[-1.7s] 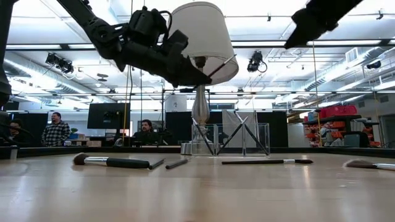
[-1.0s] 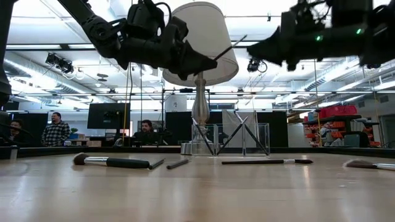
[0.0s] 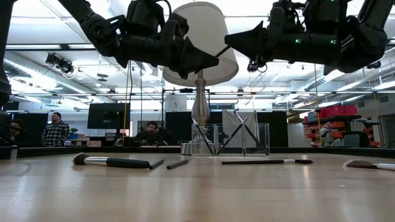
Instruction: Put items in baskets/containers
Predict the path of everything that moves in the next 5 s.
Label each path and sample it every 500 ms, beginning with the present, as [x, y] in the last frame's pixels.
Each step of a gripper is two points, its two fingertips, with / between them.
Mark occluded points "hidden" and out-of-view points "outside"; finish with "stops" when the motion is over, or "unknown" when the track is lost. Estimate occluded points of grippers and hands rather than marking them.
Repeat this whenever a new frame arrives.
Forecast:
slim black makeup brush: [223, 52] [225, 74] [241, 101] [260, 107] [257, 125] [253, 130] stops
robot's left gripper: [218, 63]/[218, 62] [215, 76]/[215, 75] [205, 94]/[207, 94] [200, 103]/[202, 103] [199, 105]/[198, 101] [151, 131]/[139, 124] [127, 105]/[102, 95] [47, 58]/outside [48, 39]/outside outside outside
robot's right gripper: [224, 38]/[224, 40] [224, 43]/[224, 44] [240, 84]/[240, 84] [257, 89]/[258, 89] [255, 105]/[256, 106] [238, 66]/[241, 71] [228, 8]/[225, 17] [204, 17]/[190, 32] [171, 77]/[145, 106] [177, 206]/[133, 181] [237, 210]/[142, 181]

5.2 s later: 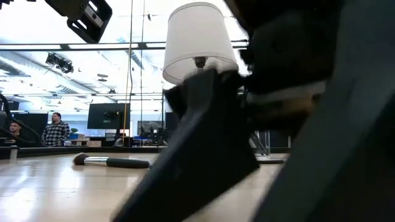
black brush with long silver ferrule: hidden hidden [68, 191] [91, 177] [94, 176] [94, 172] [93, 171] [91, 165] [133, 114] [178, 71] [187, 88]
robot's left gripper: outside outside outside [113, 127]/[109, 119] [73, 171]/[64, 169] [59, 188]/[51, 189] [55, 191]/[54, 191] [55, 183]/[53, 184] [104, 123]/[103, 123] [170, 56]/[170, 56] [180, 82]/[180, 82]
robot's right gripper: outside outside [142, 186]/[142, 186] [155, 176]/[155, 176] [154, 174]/[154, 174] [149, 170]/[149, 170] [147, 168]/[147, 168] [152, 144]/[152, 144] [229, 92]/[224, 93] [290, 37]/[286, 39] [282, 72]/[280, 74]

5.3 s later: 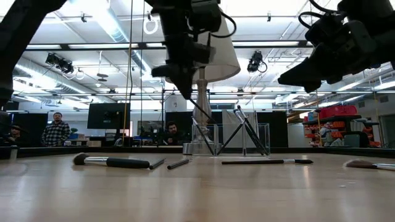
black brush with long silver ferrule: [195, 104] [192, 92] [185, 89] [181, 103] [193, 105] [196, 116] [200, 127] [201, 132] stops
robot's left gripper: [186, 98]/[186, 99] [189, 89]/[188, 89] [177, 80]/[176, 80] [175, 93]/[174, 94] [186, 93]/[184, 94] [198, 103]/[193, 107] [192, 63]/[187, 74] [145, 70]/[143, 72] [178, 85]/[177, 81] [181, 106]/[179, 104] [171, 125]/[167, 125]
robot's right gripper: [281, 78]/[278, 80] [282, 77]/[279, 80] [284, 73]/[280, 76] [282, 64]/[279, 68] [280, 55]/[276, 59] [280, 56]/[276, 59] [280, 55]/[276, 59] [277, 41]/[274, 45] [277, 32]/[273, 37] [269, 48]/[266, 53] [239, 69]/[236, 73]

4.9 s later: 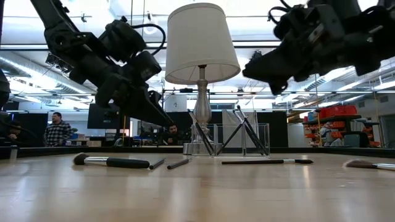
thin black makeup brush: [157, 164] [157, 164] [158, 163] [165, 161] [177, 159] [182, 159] [182, 159] [183, 159] [200, 143] [226, 116] [237, 76]
thin dark makeup brush: [178, 163] [178, 163] [178, 163] [179, 164] [188, 165] [192, 165] stops
robot's left gripper: [171, 125]/[168, 125] [168, 125]/[158, 124] [167, 158]/[154, 162] [157, 166]/[147, 168] [147, 170]/[147, 170] [153, 168]/[151, 169] [155, 167]/[153, 167] [155, 166]/[154, 167] [164, 155]/[158, 155] [171, 113]/[168, 114] [173, 62]/[173, 61]
robot's right gripper: [245, 68]/[243, 73] [216, 39]/[215, 43] [209, 57]/[209, 62] [206, 116]/[207, 118] [200, 100]/[201, 103] [191, 100]/[192, 106] [175, 153]/[180, 153] [184, 171]/[187, 170] [180, 165]/[180, 164] [196, 123]/[196, 123] [247, 85]/[247, 85]

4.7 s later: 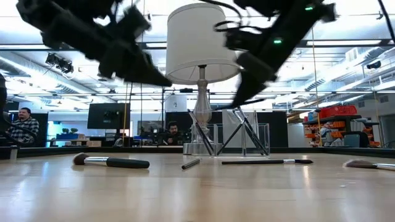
thin black makeup brush: [236, 105] [237, 57] [223, 37] [221, 38] [219, 42] [217, 74] [222, 109] [226, 123] [225, 129] [225, 133] [225, 133]
robot's left gripper: [172, 86]/[171, 88] [186, 59]/[185, 54] [210, 34]/[210, 26] [215, 23]/[214, 18] [214, 22]/[214, 20] [211, 65]/[211, 64] [227, 95]/[228, 95] [228, 105]/[232, 104] [210, 45]/[212, 40] [142, 79]/[138, 77] [126, 128]/[116, 126]
robot's right gripper: [230, 107]/[230, 107] [232, 58]/[232, 58] [227, 41]/[227, 41] [218, 40]/[218, 41] [219, 44]/[218, 49] [263, 75]/[263, 78] [263, 53]/[263, 57] [261, 47]/[261, 52] [267, 60]/[267, 65] [246, 86]/[246, 91] [204, 81]/[206, 91]

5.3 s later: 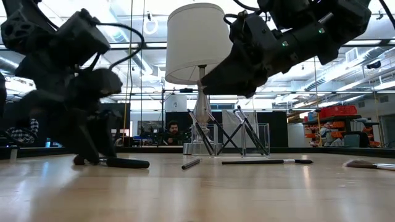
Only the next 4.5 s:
thick black powder brush: [111, 162] [143, 140] [175, 118] [207, 97] [213, 116] [220, 125] [226, 131] stops
robot's left gripper: [114, 160]/[97, 162] [105, 173]/[102, 174] [155, 98]/[153, 99] [204, 91]/[202, 94] [209, 109]/[205, 112] [218, 101]/[208, 109] [202, 28]/[200, 39] [161, 67]/[158, 67] [172, 92]/[172, 92] [168, 102]/[167, 102]
robot's right gripper: [201, 84]/[203, 92] [217, 105]/[217, 112] [265, 69]/[265, 81] [267, 68]/[265, 78] [264, 64]/[261, 73] [263, 63]/[261, 73] [269, 75]/[268, 86] [271, 93]/[271, 103] [277, 73]/[277, 82] [360, 94]/[362, 105]

